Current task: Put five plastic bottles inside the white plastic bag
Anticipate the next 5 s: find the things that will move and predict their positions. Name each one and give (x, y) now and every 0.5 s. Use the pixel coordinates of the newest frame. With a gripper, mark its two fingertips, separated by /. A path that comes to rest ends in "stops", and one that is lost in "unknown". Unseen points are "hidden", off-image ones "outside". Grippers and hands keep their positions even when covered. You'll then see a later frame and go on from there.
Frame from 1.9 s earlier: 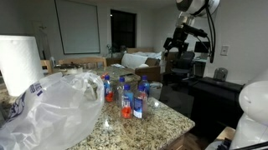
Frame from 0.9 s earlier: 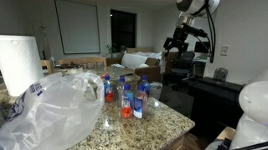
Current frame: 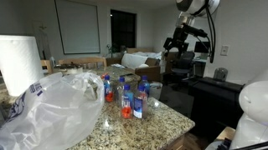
clear plastic bottle with blue cap: (121, 91) (121, 91) (121, 91) (121, 91) (121, 91) (121, 91) (122, 91) (122, 88) (118, 79) (109, 73) (91, 83)
gripper: (178, 59)/(166, 57) (175, 59)/(164, 57) (149, 61)/(137, 59) (135, 79)/(121, 81) (132, 83)/(117, 85) (128, 77)/(115, 80) (126, 80)/(118, 82) (126, 79)/(121, 81) (122, 68)/(117, 68) (115, 60)/(110, 59) (95, 69)/(89, 67)

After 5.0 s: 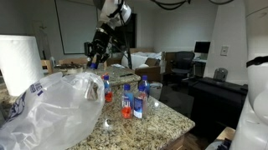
clear plastic bottle with blue cap: (91, 83) (70, 96) (57, 108) (54, 118) stops
clear plastic bottle with blue cap: (107, 89) (107, 89) (107, 89) (107, 89) (107, 89) (107, 89) (109, 90) (111, 93) (111, 96) (111, 98) (111, 99)
gripper: (95, 69)/(89, 67) (74, 85)/(68, 82) (71, 86)/(59, 82) (89, 72)/(74, 64) (111, 69)/(97, 66) (118, 79)/(105, 81) (112, 81)/(106, 82) (111, 79)/(106, 80) (115, 77)/(104, 79) (119, 78)/(106, 81) (132, 72)/(119, 74)

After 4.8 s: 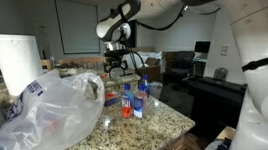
clear plastic bottle with blue cap: (54, 118) (54, 118) (54, 118) (54, 118) (54, 118) (54, 118) (54, 118) (54, 118) (52, 122) (49, 127) (50, 129)
clear plastic bottle with blue cap: (144, 89) (144, 89) (144, 89) (144, 89) (144, 89) (143, 87) (138, 76) (117, 60) (86, 78) (55, 100) (53, 105)
gripper: (124, 76)/(112, 78) (143, 68)/(130, 69) (151, 76)/(137, 76) (153, 78)/(139, 76) (148, 79)/(139, 77) (146, 79)/(141, 79) (144, 66)/(139, 65) (127, 51)/(123, 47) (89, 63)/(84, 59) (66, 89)/(59, 85) (78, 75)/(71, 71)

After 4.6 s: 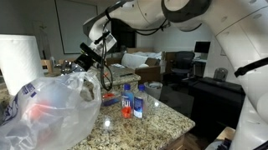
clear plastic bottle with blue cap: (49, 127) (50, 129) (51, 130) (52, 132) hidden hidden hidden hidden hidden hidden hidden
clear plastic bottle with blue cap: (49, 104) (54, 106) (60, 108) (64, 111) (60, 120) (57, 128) stops
gripper: (67, 88)/(60, 84) (80, 75)/(73, 70) (85, 82)/(78, 78) (77, 95)/(69, 92) (80, 87)/(64, 81) (105, 61)/(89, 55) (130, 66)/(116, 66) (134, 74)/(120, 76) (131, 80)/(120, 83) (129, 84)/(121, 87) (128, 87)/(123, 89)

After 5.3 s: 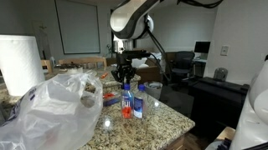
clear plastic bottle with blue cap: (127, 102) (121, 89) (109, 85) (95, 86) (83, 99) (72, 112) (61, 125) (57, 131) (59, 134) stops
gripper: (128, 87)/(123, 89) (126, 75)/(121, 76) (118, 63)/(113, 61) (101, 71)/(96, 69) (84, 79)/(79, 76) (72, 91)/(65, 89) (72, 98)/(61, 95) (78, 90)/(58, 85) (92, 72)/(75, 65) (110, 58)/(96, 53) (132, 58)/(120, 60)

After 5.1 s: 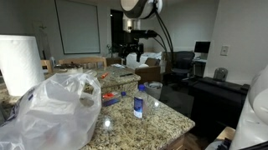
clear plastic bottle with blue cap: (140, 103) (140, 103) (140, 103) (138, 103) (135, 96) (128, 84) (110, 72) (86, 86) (62, 111) (46, 120) hidden
gripper: (138, 62)/(125, 65) (148, 80)/(134, 84) (147, 89)/(133, 93) (142, 91)/(135, 93) (142, 89)/(137, 91) (136, 72)/(131, 71) (120, 57)/(115, 54) (98, 73)/(92, 70) (78, 95)/(72, 92) (68, 101)/(60, 97) (76, 93)/(61, 82)

